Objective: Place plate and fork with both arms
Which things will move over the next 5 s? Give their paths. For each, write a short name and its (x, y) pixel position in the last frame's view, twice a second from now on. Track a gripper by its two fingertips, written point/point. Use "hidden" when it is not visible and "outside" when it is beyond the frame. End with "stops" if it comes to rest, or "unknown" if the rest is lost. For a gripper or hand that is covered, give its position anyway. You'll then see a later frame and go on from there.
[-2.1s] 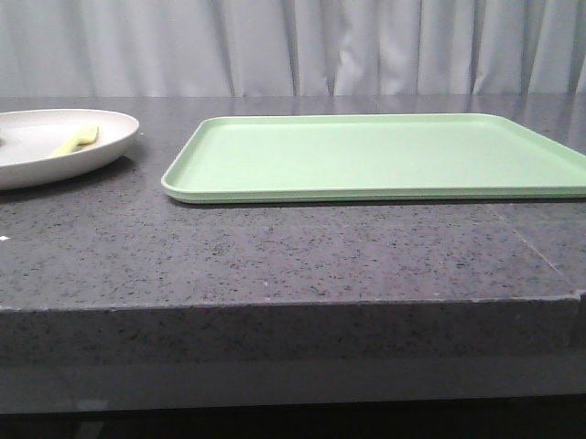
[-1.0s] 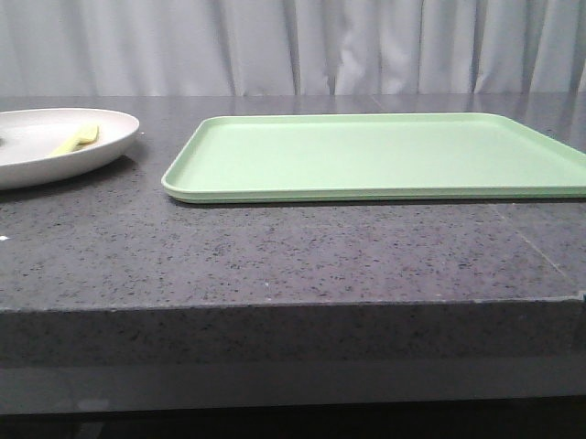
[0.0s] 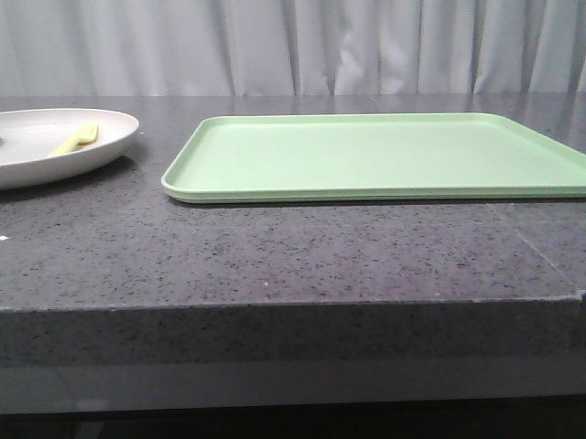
pale pink plate: (29, 149) (29, 149) (29, 149) (29, 149) (29, 149) (29, 149) (29, 149) (31, 149) (32, 148) (36, 147) (58, 134)
yellow fork: (75, 141) (75, 141) (75, 141) (75, 141) (75, 141) (75, 141) (75, 141) (77, 140) (79, 140) (83, 137) (108, 126)
pale green spoon: hidden hidden hidden hidden hidden hidden hidden hidden hidden (0, 132) (18, 122)

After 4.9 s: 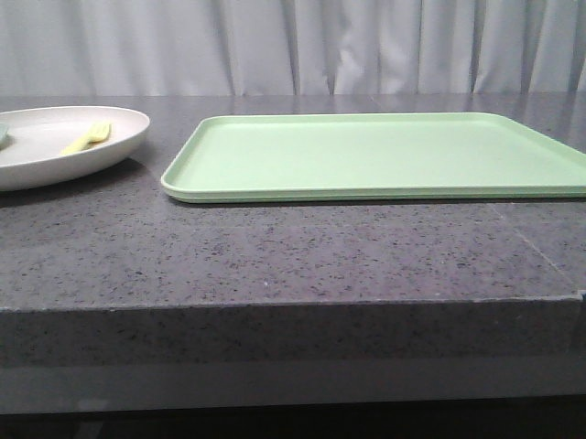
pale pink plate: (38, 148) (126, 85) (209, 57) (284, 89) (352, 109) (346, 127) (343, 137) stops
yellow fork: (87, 139) (182, 80) (262, 57) (327, 90) (388, 109) (383, 130) (379, 139) stops
pale green spoon: (2, 134) (75, 80) (154, 49) (224, 85) (287, 107) (287, 123) (286, 131) stops
robot's left gripper: outside outside/(2, 106) (95, 67)/(98, 65) (190, 127)/(193, 125) (254, 136)/(257, 134) (246, 157)/(249, 155) (245, 157)/(248, 155) (235, 163)/(263, 142) (154, 65)/(204, 51) outside outside

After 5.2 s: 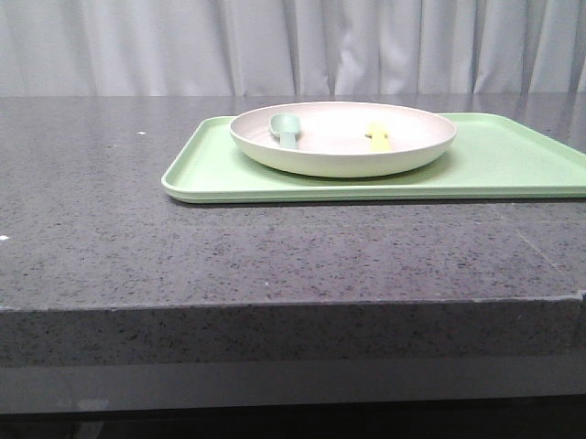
yellow fork: (378, 139) (378, 139) (378, 139) (378, 139) (378, 139) (376, 139) (375, 138) (371, 135) (372, 128) (402, 67) (526, 13)
robot's right gripper: outside outside outside (427, 58)/(488, 61) (371, 107)/(426, 104) (375, 129)/(418, 129) (375, 140)/(408, 140) (377, 141)/(392, 141) (377, 129)/(392, 129) (405, 58)/(421, 58) (539, 4)/(557, 4)

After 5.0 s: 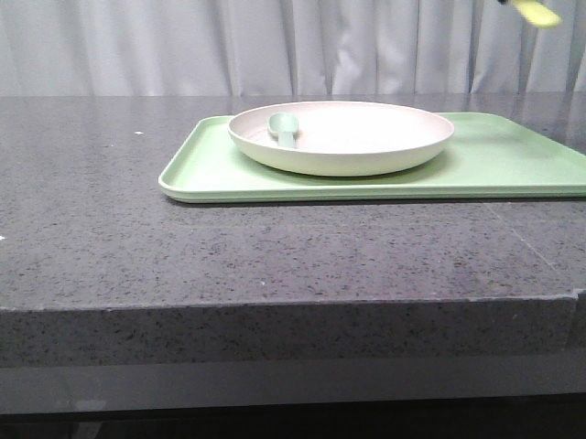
yellow fork: (526, 5) (529, 118) (509, 149) stops
robot's right gripper: outside (535, 112)/(552, 112) (509, 144)/(541, 145) (534, 64)/(577, 64) outside outside outside outside outside outside outside

